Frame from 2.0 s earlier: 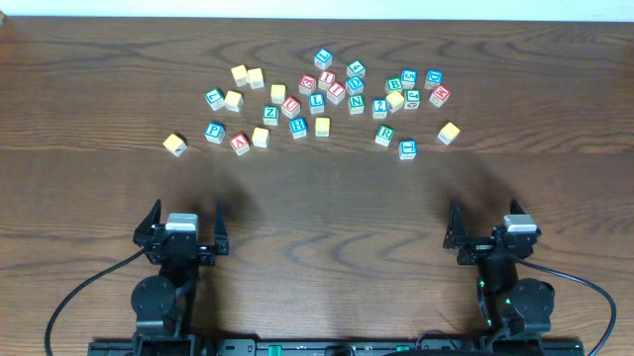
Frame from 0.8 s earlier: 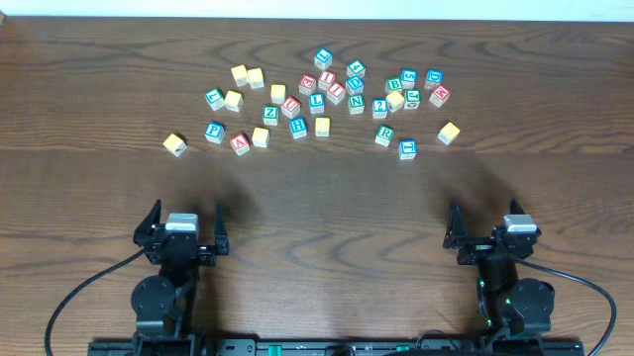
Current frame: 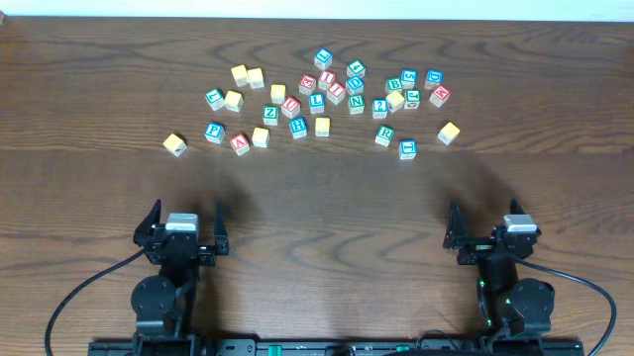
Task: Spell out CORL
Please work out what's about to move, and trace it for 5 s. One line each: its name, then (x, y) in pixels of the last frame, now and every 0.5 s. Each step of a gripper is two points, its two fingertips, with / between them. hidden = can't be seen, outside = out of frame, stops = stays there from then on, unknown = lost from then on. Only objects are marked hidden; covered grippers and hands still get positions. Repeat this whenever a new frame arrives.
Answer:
robot's left gripper: (161, 201)/(215, 204) (161, 201)/(215, 204) (161, 201)/(215, 204) (159, 197)/(214, 200) (153, 132)/(212, 143) (182, 97)/(232, 106) (209, 112)/(252, 114) (243, 129)/(279, 133) (241, 118)/(277, 124) (243, 114)/(277, 119) (248, 125)/(277, 130)
robot's right gripper: (453, 202)/(507, 200) (453, 202)/(507, 200) (454, 202)/(507, 200) (459, 195)/(515, 193) (472, 157)/(534, 155) (457, 110)/(514, 108) (444, 106)/(497, 104) (442, 111)/(495, 110) (437, 112)/(488, 110) stops

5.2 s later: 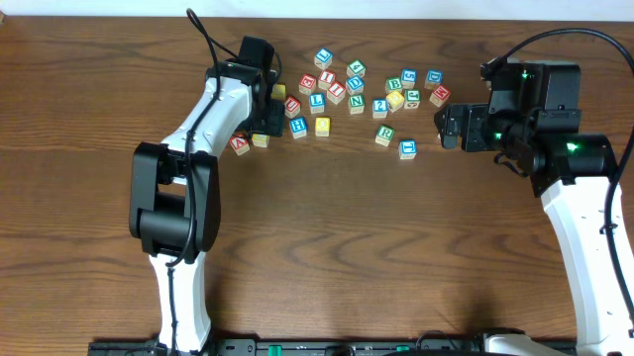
yellow C block: (261, 137) (261, 137) (261, 137) (265, 157) (288, 174) stops
robot's left gripper: (247, 123)/(275, 128) (253, 134)/(271, 137) (257, 137)/(266, 139) (259, 157)/(270, 157) (283, 172)/(293, 174) (281, 172)/(296, 176) (274, 165)/(294, 169) (291, 92)/(321, 98) (315, 108)/(342, 115) (314, 119)/(335, 124) (319, 121)/(330, 123)

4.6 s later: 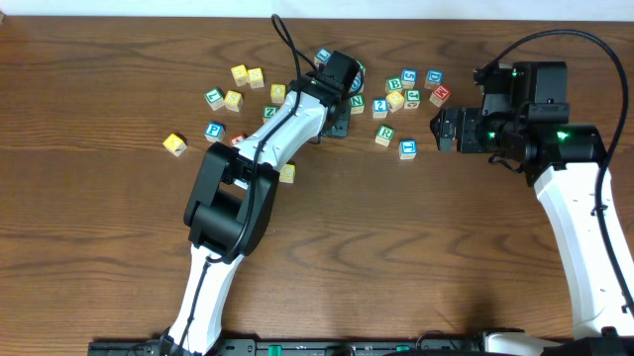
yellow O block: hidden hidden (315, 149) (309, 174) stops
robot's left gripper: (315, 120)/(334, 124) (318, 122)/(329, 124) (311, 150)/(322, 152) (304, 167)/(315, 168) (300, 168)/(314, 170) (298, 168)/(316, 170) (291, 120)/(313, 123) (183, 105)/(206, 100) stops
robot's right gripper: (432, 124)/(481, 123) (432, 123)/(481, 123) (432, 123)/(481, 123) (432, 123)/(481, 123) (432, 123)/(481, 123) (432, 123)/(481, 122) (432, 123)/(481, 124) (427, 89)/(471, 92) (381, 77)/(415, 79) (352, 82)/(383, 83) (376, 111)/(406, 119)

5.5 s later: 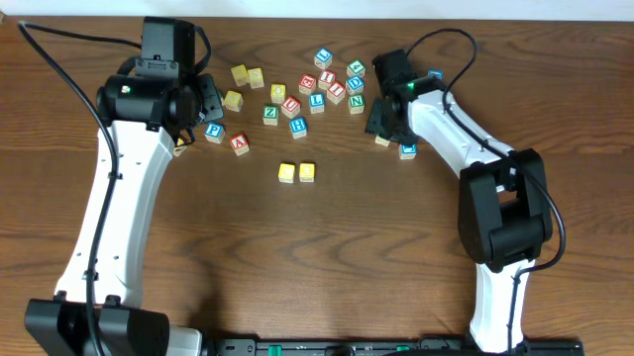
green R block: (384, 135) (384, 135) (370, 138) (348, 154) (334, 167) stops
robot's right gripper: (376, 127)/(398, 134) (378, 130)/(393, 135) (374, 131)/(385, 132) (338, 159)/(348, 158) (325, 164)/(336, 163) (325, 170)/(339, 170) (328, 143)/(352, 144) (373, 93)/(403, 94) (397, 79)/(427, 79) (419, 77)/(448, 80) (378, 76)/(408, 76)

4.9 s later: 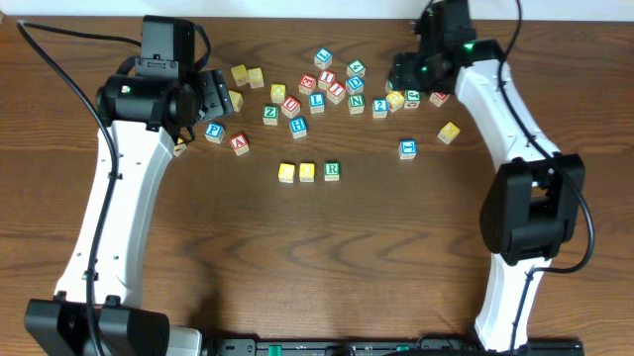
blue L block: (316, 103) (316, 103) (316, 103) (316, 103) hidden hidden hidden (384, 195) (451, 288) stops
robot's right gripper: (388, 76)/(417, 77) (373, 79)/(403, 80) (357, 72)/(386, 72) (305, 83)/(332, 79) (306, 95)/(324, 93) (307, 99)/(318, 98) (319, 83)/(331, 82) (355, 128)/(369, 127) (383, 144)/(401, 143) (433, 241)/(468, 246) (431, 282)/(456, 293)

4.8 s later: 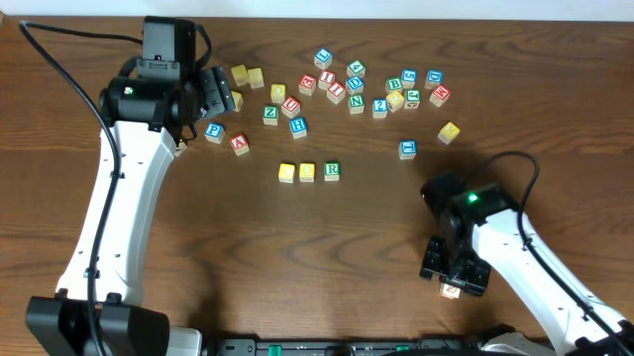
blue L block: (451, 288) (450, 289) hidden hidden (425, 177) (425, 175) (425, 178) hidden hidden (427, 173) (427, 172)
robot's right gripper: (432, 279)/(463, 289) (433, 283)/(453, 293) (425, 248)/(443, 258) (398, 176)/(422, 183) (416, 142)/(417, 142) (421, 160)/(429, 158) (425, 160)/(425, 160) (412, 180)/(412, 180) (419, 168)/(419, 168) (420, 168)/(420, 168) (425, 166)/(425, 166)

